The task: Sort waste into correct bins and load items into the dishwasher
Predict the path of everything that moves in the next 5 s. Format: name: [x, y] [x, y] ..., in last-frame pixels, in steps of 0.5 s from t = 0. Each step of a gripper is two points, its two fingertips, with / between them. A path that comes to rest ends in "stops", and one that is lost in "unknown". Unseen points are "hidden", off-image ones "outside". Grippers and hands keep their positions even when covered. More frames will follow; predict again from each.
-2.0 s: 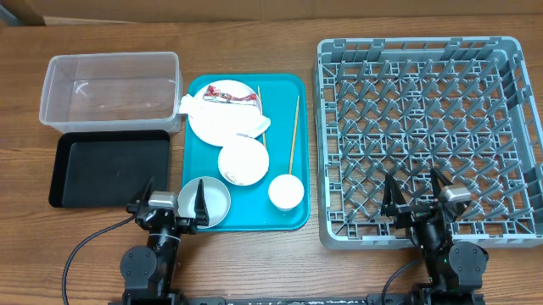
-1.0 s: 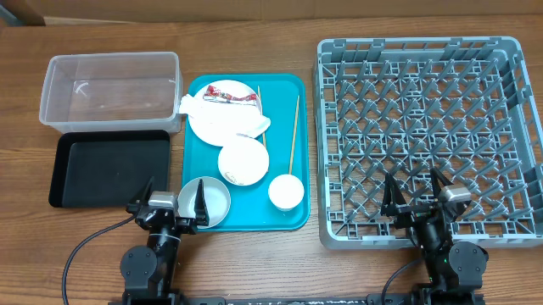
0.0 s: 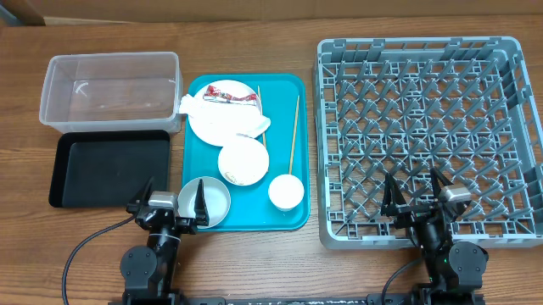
robot's left gripper: [154, 178]/[199, 181] [154, 178]/[199, 181] [147, 180]/[193, 180] [148, 177]/[195, 179] [155, 169]/[204, 178] [165, 132]/[212, 146] [177, 92]/[222, 100] [201, 89]/[245, 99] [200, 86]/[239, 76] [211, 115]/[241, 101] [222, 121]/[233, 116]
robot's right gripper: [391, 174]/[433, 169] [391, 174]/[434, 169] [392, 174]/[435, 169] [391, 174]/[434, 169] [392, 174]/[436, 165] [408, 175]/[458, 165] [407, 149]/[455, 145] [392, 132]/[436, 134] [381, 132]/[421, 136] [381, 139]/[420, 144] [381, 141]/[420, 146]

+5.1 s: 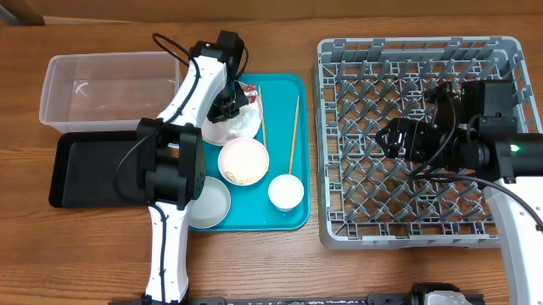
crumpled white napkin: [232, 119] [210, 92] [162, 87] [139, 96] stops
red snack wrapper: [232, 94] [232, 96] [232, 97] [232, 97] [232, 97] [232, 97] [241, 111] [217, 90] [160, 97] stops
robot's left gripper: [226, 119]/[227, 119] [224, 85]/[224, 85] [119, 77]/[128, 69] [136, 68]/[167, 45] [223, 78]/[250, 65] [224, 101]/[242, 90] [234, 106]/[236, 105] [206, 74]/[206, 74] [130, 92]/[162, 71] [168, 62]/[207, 54] [247, 148]/[277, 156]

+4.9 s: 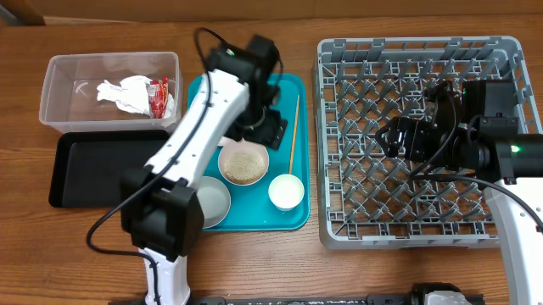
pink bowl: [243, 161] [241, 161] [232, 167] [193, 163] [155, 159] [128, 154] [108, 147] [88, 141] [112, 127] [172, 111] [232, 118]
white rice: [243, 167] [241, 167] [231, 172] [191, 176] [151, 180] [130, 181] [122, 181] [115, 181] stops
robot's left gripper: [240, 139]/[274, 146] [258, 164]/[266, 165] [254, 172]/[254, 172] [218, 133]/[218, 133] [150, 147]/[150, 147] [122, 142]/[122, 142] [86, 138]/[86, 138] [85, 136]/[85, 136] [89, 129]/[88, 129] [218, 87]/[218, 87] [251, 111]/[251, 112]

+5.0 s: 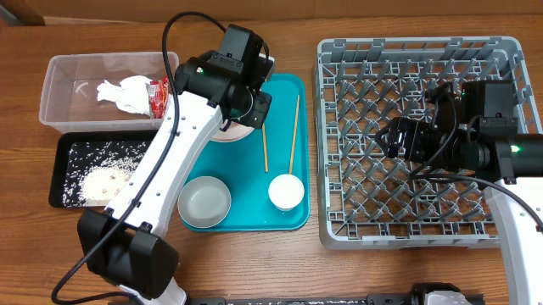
pink bowl: [232, 118] [231, 137] [239, 150] [242, 154] stops
white cup: [286, 192] [286, 192] [286, 192] [289, 190] [292, 187] [295, 176] [292, 117] [285, 84] [298, 83] [314, 79] [346, 81]
robot's left gripper: [251, 111]/[251, 112] [252, 154]/[252, 154] [251, 155]/[269, 161] [275, 175]/[288, 183] [275, 172]/[283, 177] [280, 181]/[280, 181] [277, 106]/[277, 106] [277, 88]/[277, 87] [287, 92]/[287, 92] [292, 96]/[293, 92] [278, 85]/[281, 79]
robot's right gripper: [380, 141]/[419, 147] [380, 141]/[419, 147] [380, 137]/[420, 143] [380, 139]/[419, 144] [380, 141]/[419, 147] [380, 139]/[419, 144] [323, 112]/[349, 99] [298, 96]/[308, 76] [298, 97]/[305, 78] [299, 98]/[304, 83] [361, 81]/[368, 81]

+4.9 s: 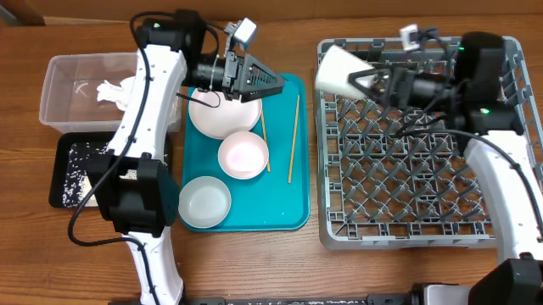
pink bowl: [243, 155] [243, 155] [243, 155] [243, 155] [243, 155] [243, 155] [243, 155] [244, 153] [306, 87] [370, 52] [371, 56]
white cup: [343, 72] [359, 119] [371, 176] [350, 210] [347, 215] stops
wooden chopstick: [265, 128] [265, 128] [265, 128] [265, 128] [265, 128] [265, 128] [265, 128] [265, 128] [277, 126] stops
robot's left gripper: [282, 87]/[284, 80] [235, 92]/[253, 91] [218, 91]/[238, 91] [217, 92]/[237, 92] [217, 92]/[238, 92] [207, 62]/[232, 63] [159, 51]/[208, 54] stops
robot's right gripper: [352, 79]/[358, 76] [358, 112]/[380, 119] [368, 174]/[399, 180] [343, 205]/[373, 209] [341, 207]/[375, 213] [301, 137]/[333, 141] [262, 152]/[280, 154] [268, 159]/[268, 159] [341, 103]/[341, 103] [398, 58]/[398, 58] [386, 63]/[386, 63]

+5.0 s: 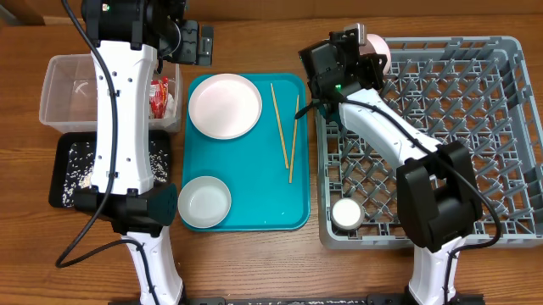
pink bowl: [371, 56] [348, 76] [339, 93] stops
grey bowl: [204, 202] [204, 202] [204, 202] [204, 202] [216, 191] [251, 165] [365, 108] [371, 120] [357, 136] [348, 146] [347, 148]
robot's right gripper: [386, 63]/[386, 63] [347, 83]/[363, 75] [301, 101]/[340, 84] [220, 167]/[242, 161] [231, 187]/[238, 186] [283, 162]/[283, 162] [393, 121]/[393, 121] [387, 121]/[387, 121] [361, 141]/[374, 137] [305, 126]/[350, 122] [252, 83]/[274, 89]

